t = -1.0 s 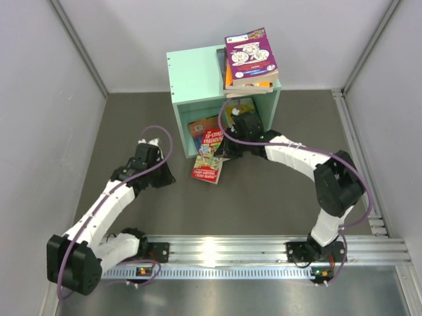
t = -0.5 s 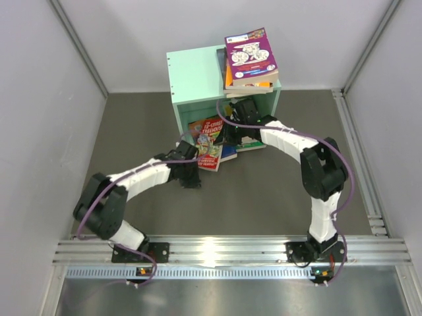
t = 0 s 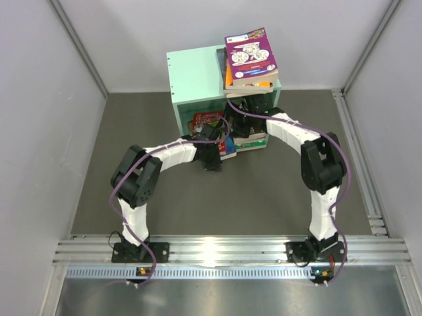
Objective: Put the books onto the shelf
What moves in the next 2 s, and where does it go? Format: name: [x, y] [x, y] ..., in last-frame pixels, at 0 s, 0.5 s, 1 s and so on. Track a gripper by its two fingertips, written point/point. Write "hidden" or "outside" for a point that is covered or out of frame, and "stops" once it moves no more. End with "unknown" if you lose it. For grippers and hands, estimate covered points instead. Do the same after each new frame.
robot's left gripper: [221, 169]/[221, 169] [216, 164]/[216, 164] [198, 160]/[198, 160] [196, 159]/[196, 159] [169, 165]/[173, 164]
robot's right gripper: [214, 130]/[228, 136] [222, 148]/[237, 154] [230, 160]/[246, 165] [242, 156]/[250, 158] [230, 160]/[241, 161]

